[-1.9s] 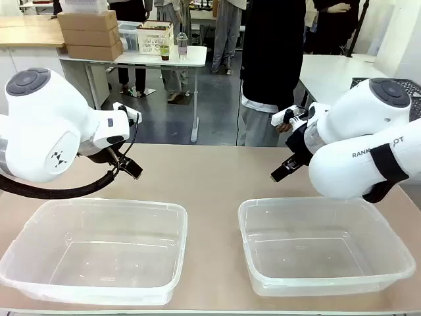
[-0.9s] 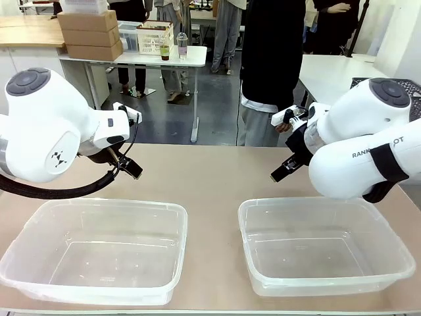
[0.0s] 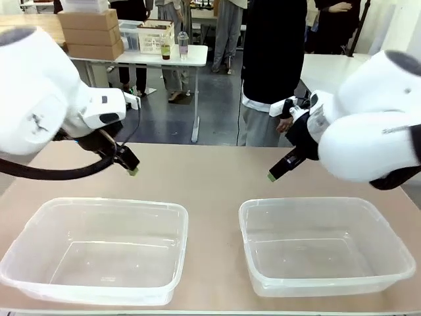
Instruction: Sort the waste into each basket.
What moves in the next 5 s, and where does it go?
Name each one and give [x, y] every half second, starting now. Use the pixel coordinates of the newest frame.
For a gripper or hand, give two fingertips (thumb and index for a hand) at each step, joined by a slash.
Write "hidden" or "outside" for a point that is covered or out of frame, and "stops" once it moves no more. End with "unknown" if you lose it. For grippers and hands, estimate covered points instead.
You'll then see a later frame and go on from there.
dark gray perforated basket: hidden [391, 99] [391, 99] [389, 102] [379, 124] [356, 163] stops
crushed red can: hidden hidden hidden hidden [399, 133] [371, 172] [372, 173] [372, 172] [371, 172] hidden hidden
hand on the left: [278, 128]/[282, 132] [270, 125]/[274, 130] [240, 128]/[240, 133] [218, 135]/[214, 141] [215, 143]/[209, 149] [224, 143]/[219, 150] [238, 147]/[232, 154] outside outside [347, 137]/[342, 151] [345, 137]/[340, 151]
hand on the right: outside outside outside outside [372, 96]/[382, 98] [367, 130]/[382, 132] [370, 122]/[391, 133] outside outside outside outside
robot's left gripper: [132, 173]/[107, 159] [117, 154]/[88, 139] [109, 135]/[92, 132] [68, 90]/[80, 122] [66, 92]/[78, 124] [65, 92]/[77, 124] [44, 140]/[32, 152] outside [9, 205]/outside [36, 216]/outside [37, 215]/outside
robot's right gripper: [293, 163]/[271, 176] [333, 132]/[299, 145] [325, 123]/[300, 121] [344, 103]/[344, 63] [343, 112]/[336, 79] [346, 111]/[341, 78] [254, 160]/[225, 140] [222, 214]/[184, 216] [218, 218]/[178, 217] [219, 245]/[180, 238] [216, 247]/[176, 241]

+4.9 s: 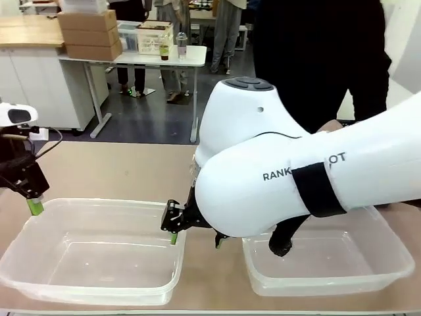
clear plastic tub: [94, 250] [94, 250] [94, 250] [96, 249] [97, 247] [99, 246] [94, 220] [93, 206] [156, 198] [208, 198] [226, 200]
crushed red can: hidden hidden hidden hidden hidden [360, 153] [355, 149] [352, 143] [347, 144] [350, 145] hidden
crushed red can: hidden hidden hidden hidden hidden [367, 170] [366, 168] [364, 166] [361, 162] [366, 160] [371, 167]
hand on the left: [346, 138]/[341, 153] [343, 130]/[338, 146] [341, 128]/[334, 144] outside outside outside outside [349, 143]/[340, 153] [342, 137]/[334, 150] outside outside
hand on the right: outside outside outside outside outside outside outside [355, 128]/[356, 152] [354, 127]/[362, 146] [358, 130]/[367, 143] [367, 135]/[377, 141]
robot's left gripper: [37, 215]/outside [45, 227]/[5, 226] [49, 240]/[17, 241] [35, 234]/[27, 234] [35, 236]/[30, 236] [38, 231]/[34, 232] [14, 185]/[10, 186] [15, 190]/[11, 191] [79, 181]/[76, 183] [147, 178]/[143, 179] [149, 179]/[145, 180]
robot's right gripper: [216, 247]/[175, 241] [213, 244]/[173, 236] [197, 249]/[179, 245] [195, 250]/[184, 249] [186, 247]/[183, 247] [193, 241]/[190, 240] [200, 195]/[197, 195] [199, 195]/[196, 195] [248, 185]/[245, 185] [305, 194]/[302, 194] [310, 196]/[307, 196]

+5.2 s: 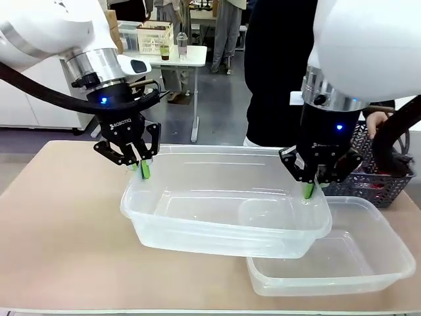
crushed red can: hidden hidden hidden [232, 132] [228, 153] [225, 175] [222, 192] [220, 192] [216, 192] stops
crushed red can: [372, 172] [372, 169] [349, 163] [347, 162] [324, 142] [300, 122] [265, 118] [198, 182] [171, 224] stops
crushed black Pepsi can: hidden hidden [364, 166] [364, 166] hidden hidden hidden hidden hidden [232, 139] [222, 178]
hand on the left: outside outside [309, 84]/[308, 103] [243, 118]/[234, 140] [259, 111]/[252, 130] [275, 103]/[270, 120] [276, 108]/[270, 121] [266, 119]/[258, 130] [282, 95]/[277, 111] [235, 116]/[219, 128] [230, 112]/[220, 125]
hand on the right: [372, 137]/[383, 140] [362, 157]/[371, 159] outside outside outside outside [349, 135]/[356, 144] [352, 130]/[357, 137] outside outside outside

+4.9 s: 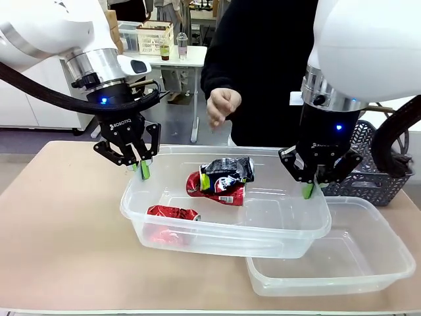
clear plastic tub: [226, 201] [226, 201] [223, 176] [220, 152] [218, 132] [218, 132] [218, 132] [218, 132] [219, 136] [219, 136] [216, 133]
crushed red can: [216, 189] [213, 192] [212, 168] [210, 145] [209, 127] [209, 127] [210, 128] [210, 129] [210, 132] [210, 133] [209, 130]
crushed red can: [173, 225] [171, 225] [172, 199] [172, 172] [173, 151] [174, 152] [174, 152] [175, 152] [177, 154] [177, 155] [176, 150]
crushed black Pepsi can: [226, 174] [205, 194] [205, 170] [205, 146] [205, 126] [205, 126] [205, 126] [204, 126] [204, 130] [205, 132] [203, 129]
hand on the left: [233, 109]/[221, 123] [219, 124]/[216, 134] [202, 113]/[203, 131] [186, 102]/[190, 128] [172, 93]/[179, 125] [172, 94]/[179, 125] [171, 95]/[180, 125] [171, 96]/[180, 125] [172, 99]/[180, 127] [172, 99]/[181, 128] outside
hand on the right: outside outside outside outside [275, 98]/[260, 131] [275, 97]/[257, 130] [275, 95]/[253, 129] [276, 95]/[250, 129] [275, 100]/[248, 133] [275, 101]/[249, 134] [270, 98]/[246, 131]
robot's left gripper: [149, 179]/[145, 180] [149, 179]/[145, 180] [149, 179]/[145, 180] [153, 152]/[150, 153] [162, 117]/[159, 118] [163, 121]/[160, 122] [162, 120]/[160, 122] [171, 109]/[146, 120] [158, 97]/[130, 111] [157, 110]/[124, 124] [157, 107]/[124, 121]
robot's right gripper: [310, 196]/[307, 196] [310, 196]/[307, 196] [310, 196]/[307, 196] [302, 165]/[299, 165] [284, 130]/[282, 130] [286, 130]/[284, 130] [285, 130]/[283, 130] [292, 112]/[278, 111] [317, 101]/[284, 94] [331, 113]/[293, 104] [330, 110]/[292, 101]

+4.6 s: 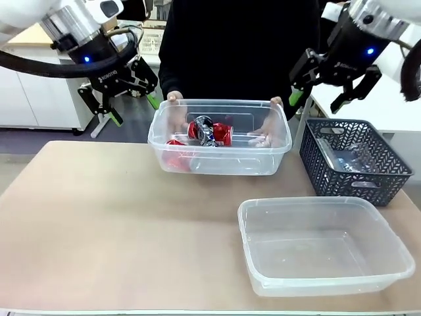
clear plastic tub: [219, 136] [215, 132] [211, 128] [204, 122] [145, 102] [56, 146] [60, 157] stops
crushed red can: [210, 133] [208, 129] [206, 124] hidden hidden hidden [74, 147] stops
crushed red can: [178, 155] [175, 148] [173, 142] [170, 135] hidden hidden [93, 155] stops
crushed black Pepsi can: [205, 132] [202, 128] [199, 124] hidden hidden [66, 143] [69, 153] stops
hand on the left: [172, 99]/[181, 128] outside outside outside outside outside outside outside [249, 107]/[250, 120] [305, 132]/[304, 146] [361, 153]/[357, 171]
hand on the right: [275, 101]/[249, 134] [269, 98]/[246, 130] [262, 95]/[243, 126] [255, 93]/[238, 121] outside [241, 120]/[237, 133] [257, 139]/[260, 147] [264, 144]/[269, 150] [289, 115]/[289, 123] [325, 120]/[333, 130] [353, 132]/[371, 146]
robot's left gripper: [157, 109]/[124, 123] [157, 107]/[124, 121] [191, 98]/[153, 123] [264, 186]/[218, 202] [260, 180]/[216, 196] [260, 235]/[221, 244] [260, 241]/[222, 250] [260, 239]/[222, 248] [256, 241]/[228, 247] [244, 246]/[240, 247] [246, 245]/[244, 245]
robot's right gripper: [331, 112]/[292, 103] [330, 110]/[292, 101] outside/[381, 116] outside outside outside/[391, 204] outside/[381, 206] [401, 240]/[364, 233] [393, 238]/[358, 231] [386, 233]/[364, 230] [376, 232]/[372, 231]

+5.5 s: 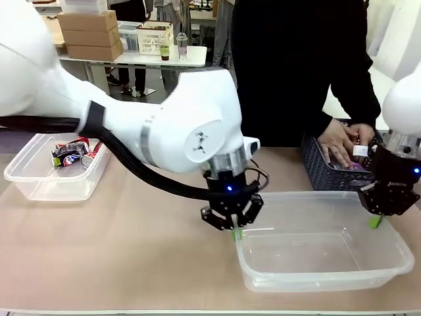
clear plastic tub: [321, 240] [266, 206] [204, 173] stops
clear plastic cup: [359, 158] hidden [351, 149] [343, 149] [339, 152] [297, 105] [192, 97] [175, 177] [185, 180] stops
plastic bottle with blue cap: [357, 171] hidden [359, 172] [364, 171] [359, 164] [354, 159] [346, 145] [318, 101] [234, 94] [235, 157] [230, 177]
clear plastic tray: [330, 157] hidden [328, 155] [328, 155] [328, 154] [328, 153] [328, 153] [328, 153] [329, 150] [339, 141] [293, 96]
hand on the left: [357, 134]/[352, 165] [350, 139]/[345, 158] [341, 138]/[340, 155] [339, 131]/[330, 142] [344, 150]/[338, 158] [312, 100]/[307, 111] [200, 62]/[185, 80] [219, 78]/[204, 96] [236, 78]/[227, 104] [216, 128]/[198, 135] [239, 92]/[234, 111]
hand on the right: [351, 132]/[362, 153] outside [360, 137]/[372, 160] [362, 145]/[359, 163] [351, 141]/[363, 159] [341, 142]/[363, 157] [336, 132]/[355, 144] [332, 107]/[348, 117] [322, 125]/[344, 140] [325, 125]/[344, 141] [284, 86]/[287, 114]
robot's left gripper: [242, 240]/[241, 240] [178, 207]/[176, 207] [128, 166]/[126, 167] stops
robot's right gripper: [375, 229]/[373, 228] [334, 189]/[332, 188] [274, 162]/[272, 162] [271, 161]/[269, 160] stops

